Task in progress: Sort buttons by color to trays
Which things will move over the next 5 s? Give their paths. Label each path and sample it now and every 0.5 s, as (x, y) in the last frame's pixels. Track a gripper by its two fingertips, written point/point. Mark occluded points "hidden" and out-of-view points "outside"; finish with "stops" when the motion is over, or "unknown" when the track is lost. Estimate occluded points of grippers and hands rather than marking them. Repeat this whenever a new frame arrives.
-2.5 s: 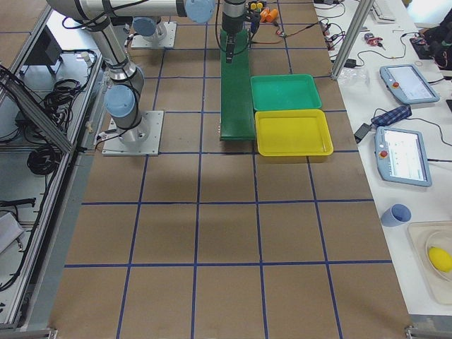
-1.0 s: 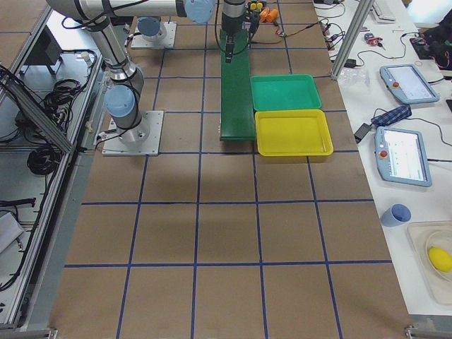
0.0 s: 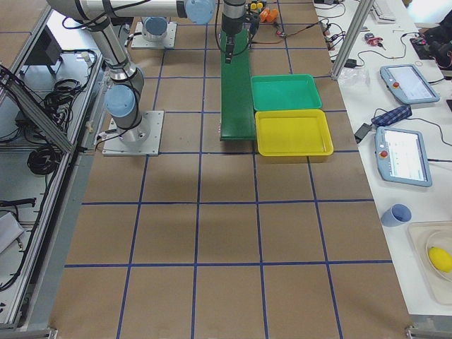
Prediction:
robot's left gripper: outside/(264, 1) (269, 5)/(263, 12) (269, 11)/(263, 17) (268, 12)/(262, 18) (269, 10)/(264, 16) (268, 10)/(264, 16) stops

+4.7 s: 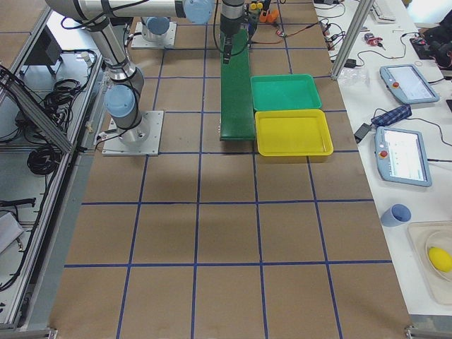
orange cylinder with white print: (264, 14) (263, 11) (261, 8) hidden hidden hidden hidden hidden hidden (235, 41) (235, 43)
robot's left gripper: (266, 11)/(264, 17) (266, 13)/(264, 19) (262, 13)/(260, 18) (250, 6)/(250, 12) (238, 14)/(239, 21) (235, 23)/(236, 30) (234, 24)/(235, 32) (246, 11)/(247, 18) outside/(262, 5) outside/(275, 1) (282, 3)/(276, 10)

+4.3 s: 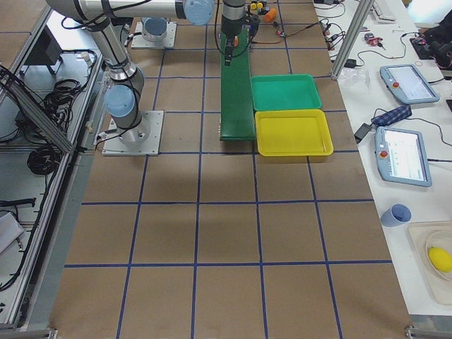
orange cylinder with white print: (235, 40) (235, 42) (235, 44) (234, 46) (234, 48) (234, 50) (234, 53) (234, 56) (234, 59) (234, 61) (234, 64)
plain orange cylinder: (270, 15) (270, 15) (270, 15) (269, 15) (267, 16) (265, 14) (260, 8) hidden hidden hidden hidden
robot's left gripper: outside/(270, 1) outside/(277, 6) (279, 8)/(274, 13) (275, 14)/(271, 18) (273, 17)/(268, 21) (269, 16)/(265, 20) (258, 10)/(258, 13) (240, 15)/(243, 19) (233, 29)/(236, 35) (230, 34)/(232, 40) (236, 26)/(238, 33)

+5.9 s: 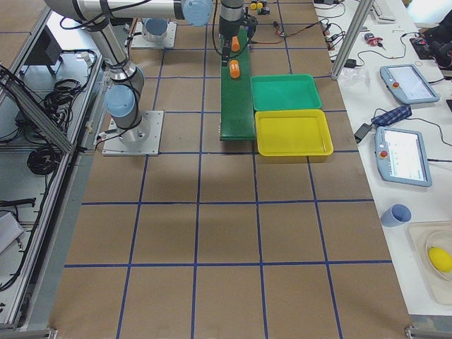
orange cylinder with white print: (234, 69) (234, 72) (235, 75) (235, 77) (235, 80) (235, 83) (235, 86) (235, 89) (236, 92) (236, 95) (236, 99)
plain orange cylinder: (235, 44) (235, 46) (234, 48) (234, 50) (234, 53) (234, 55) (234, 58) (234, 60) (234, 63) (234, 66) (235, 69)
robot's left gripper: outside/(263, 1) outside/(272, 4) (271, 2)/(272, 9) (271, 7)/(271, 14) (268, 10)/(269, 16) (265, 13)/(266, 19) (264, 14)/(264, 18) (260, 14)/(261, 16) (252, 11)/(253, 14) (242, 23)/(242, 26) (234, 34)/(234, 37)

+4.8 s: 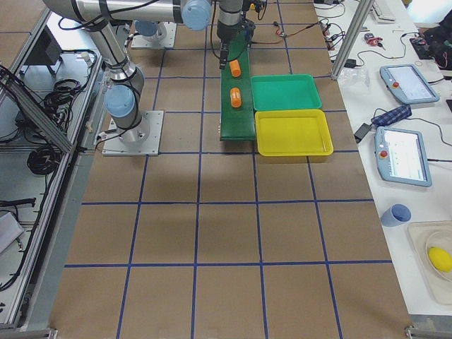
orange cylinder with white print: (236, 97) (236, 101) (236, 104) (236, 107) (236, 111) (236, 115) (237, 118) (237, 121) (237, 124) (237, 128) (237, 132)
plain orange cylinder: (234, 68) (235, 71) (235, 74) (235, 76) (235, 79) (236, 83) (236, 86) (236, 89) (236, 91) (236, 94) (237, 97)
green push button with dark body: hidden hidden hidden hidden (234, 45) (233, 48) (233, 50) (233, 53) (233, 55) (232, 58) (232, 60)
robot's left gripper: (235, 31)/(236, 34) (233, 37)/(234, 41) (243, 21)/(244, 28) outside/(256, 4) outside/(260, 1) outside outside/(268, 2) outside/(268, 2) outside/(267, 3) (273, 1)/(266, 6) (270, 4)/(263, 8)
robot's right gripper: (224, 55)/(222, 69) (224, 55)/(222, 69) (224, 55)/(222, 69) (224, 55)/(222, 69) (224, 55)/(222, 69) (224, 55)/(222, 69) (223, 55)/(221, 69) (225, 58)/(224, 71) (235, 64)/(234, 78) (238, 66)/(237, 79) (243, 67)/(243, 80)

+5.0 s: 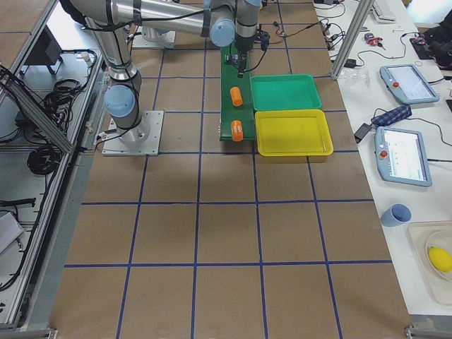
orange cylinder with white print: (237, 131) (238, 143) (239, 154) (240, 166) stops
plain orange cylinder: (237, 97) (237, 100) (237, 103) (237, 106) (237, 109) (237, 112) (237, 116) (237, 119) (237, 122) (237, 125) (237, 128)
green push button with dark body: (232, 60) (232, 63) (232, 65) (232, 68) (232, 70) (232, 73) (232, 75) (235, 76) (238, 77) (250, 80) (264, 83)
robot's left gripper: (270, 4)/(264, 8) (268, 6)/(262, 10) (266, 6)/(260, 10) (265, 7)/(259, 10) (262, 6)/(257, 9) (261, 6)/(257, 9) (258, 4)/(256, 6) (248, 2)/(249, 6) (239, 10)/(242, 15) (234, 25)/(236, 31) (235, 35)/(235, 42)
robot's right gripper: (242, 67)/(243, 79) (244, 67)/(244, 80) (241, 66)/(242, 79) (241, 66)/(241, 78) (240, 65)/(240, 77) (236, 66)/(234, 77) (234, 68)/(232, 79) (235, 72)/(233, 82) (236, 77)/(235, 82) (251, 79)/(250, 85) (273, 82)/(272, 88)

